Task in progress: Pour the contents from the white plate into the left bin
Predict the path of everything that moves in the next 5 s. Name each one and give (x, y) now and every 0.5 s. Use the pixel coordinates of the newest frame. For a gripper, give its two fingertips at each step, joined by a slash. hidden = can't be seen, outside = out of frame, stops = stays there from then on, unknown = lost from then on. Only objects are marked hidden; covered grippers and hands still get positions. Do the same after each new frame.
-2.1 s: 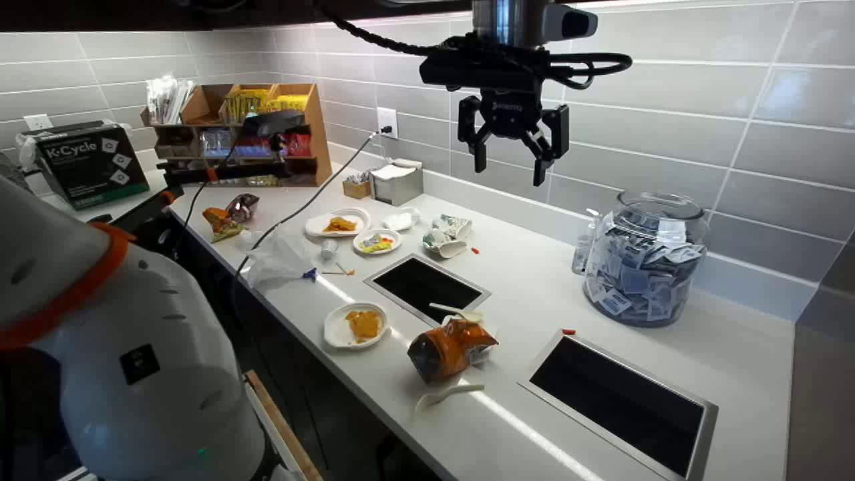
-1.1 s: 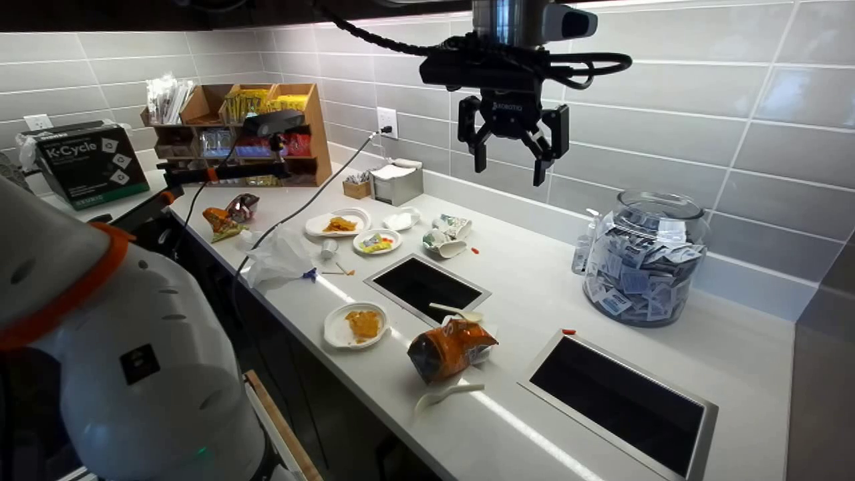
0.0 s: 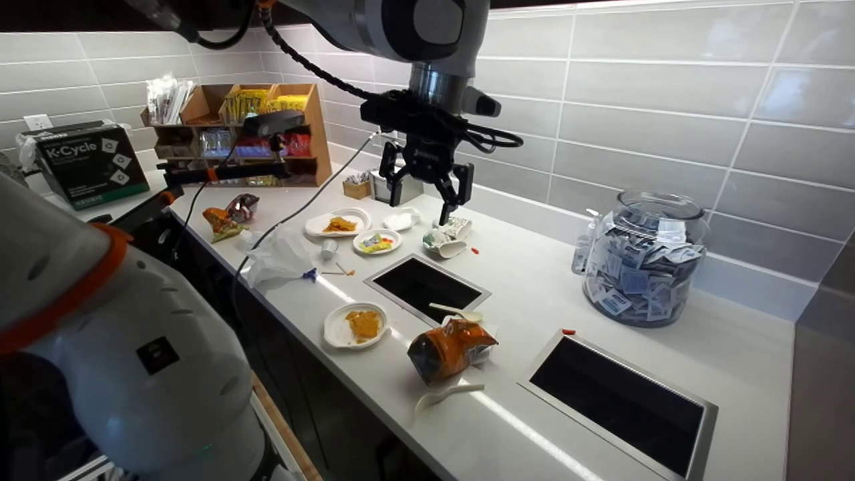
gripper: (443, 224)/(398, 208) (436, 240)/(392, 222) (404, 288)/(362, 272) (402, 290)/(360, 274) (395, 310)/(357, 289) (382, 304)/(344, 286) (374, 295)/(335, 285) (375, 297)/(335, 287) (376, 299)/(336, 294) (377, 296)/(337, 293) (389, 280)/(351, 281)

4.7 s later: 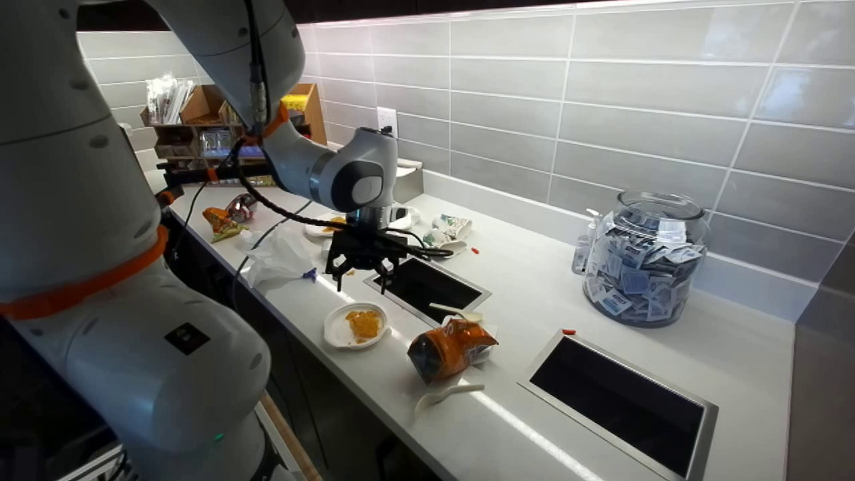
gripper: (381, 292)/(341, 290) (393, 275)/(355, 277) (401, 277)/(363, 280) (410, 293)/(372, 296) (416, 306)/(377, 307) (414, 315)/(376, 315) (410, 320)/(382, 320) (412, 318)/(380, 317) (403, 299)/(367, 299) (404, 292)/(369, 290) (402, 293)/(367, 291)

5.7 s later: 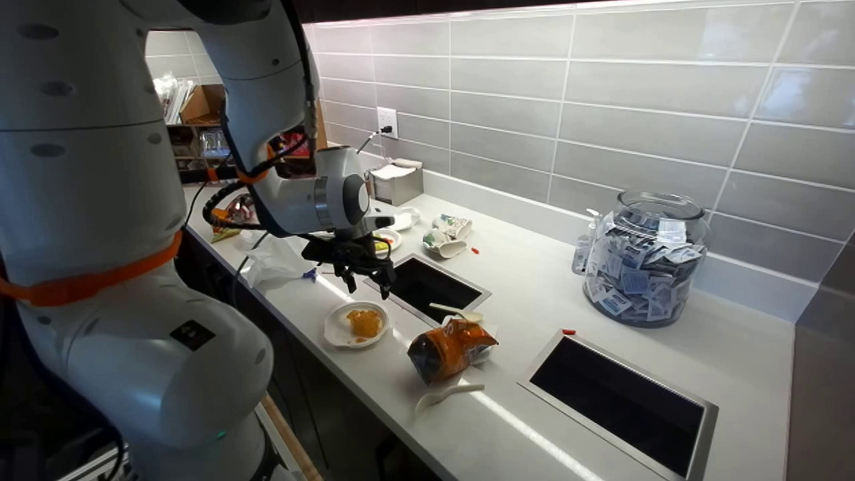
gripper: (385, 296)/(355, 291) (381, 302)/(353, 294) (380, 304)/(355, 296) (381, 304)/(358, 295) (380, 306)/(359, 297) (378, 308)/(359, 300) (378, 304)/(355, 294) (368, 305)/(347, 293) (364, 309)/(345, 297) stops

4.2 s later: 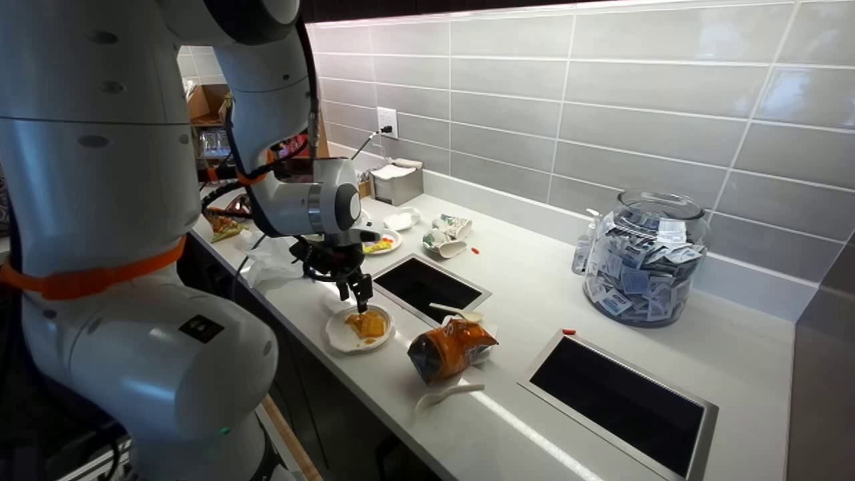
white paper plate: (358, 329) (358, 329) (359, 328) (362, 325) (367, 322) (368, 319) (370, 316) (373, 313) (378, 309) (380, 305) (382, 302)
orange chips: (366, 325) (366, 325) (366, 324) (368, 321) (372, 317) (373, 314) (374, 312) (377, 308) (381, 304) (383, 300) (385, 297)
gripper: (363, 310)/(346, 299) (361, 311)/(348, 301) (359, 312)/(348, 304) (358, 312)/(350, 306) (356, 307)/(353, 306) (355, 305)/(355, 305) (356, 303)/(356, 303) (359, 299)/(359, 298) (362, 294)/(362, 294) (365, 291)/(365, 290) (368, 289)/(367, 289)

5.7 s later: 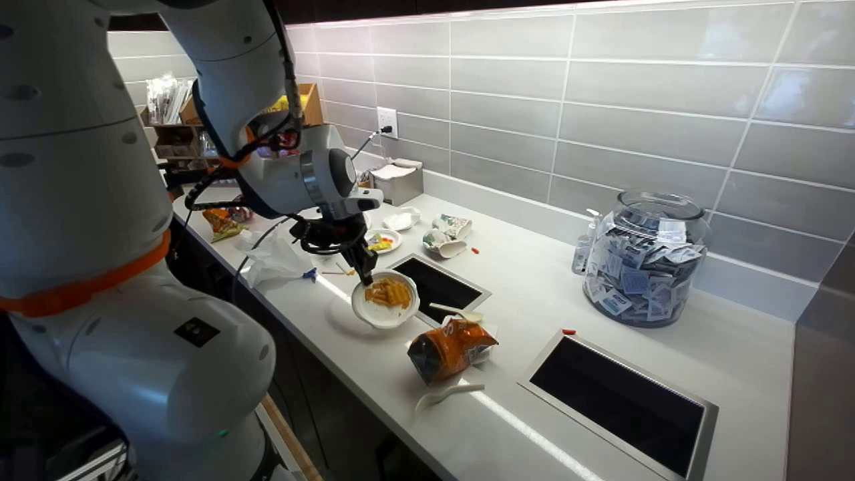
white paper plate: (385, 298) (390, 286) (395, 274) (403, 263) (407, 255) (412, 251) (417, 246) (421, 242) (418, 243) (415, 244) (410, 242)
orange chips: (387, 293) (392, 281) (397, 269) (404, 257) (409, 249) (414, 247) (418, 250) (422, 253) (419, 253) (415, 255) (411, 253)
gripper: (369, 283)/(368, 282) (370, 271)/(369, 271) (377, 260)/(376, 260) (384, 250)/(383, 249) (389, 243)/(388, 242) (393, 238)/(392, 238) (401, 234)/(400, 234) (402, 229)/(401, 229) (399, 229)/(398, 229) (394, 233)/(393, 233) (392, 231)/(391, 230)

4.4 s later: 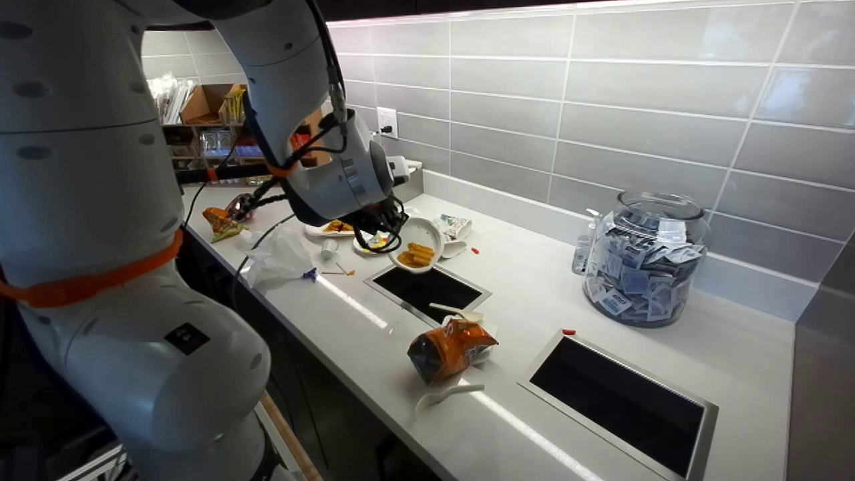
white paper plate: (415, 244) (411, 242) (407, 240) (403, 238) (402, 237) (405, 236) (406, 234) (406, 227) (408, 220) (408, 217) (407, 212)
gripper: (395, 232)/(395, 232) (392, 231)/(391, 231) (388, 227)/(387, 227) (383, 228)/(383, 227) (381, 226)/(380, 225) (382, 225)/(381, 225) (385, 227)/(383, 226) (380, 217)/(379, 217) (380, 210)/(379, 209) (382, 211)/(380, 210) (377, 203)/(375, 203)

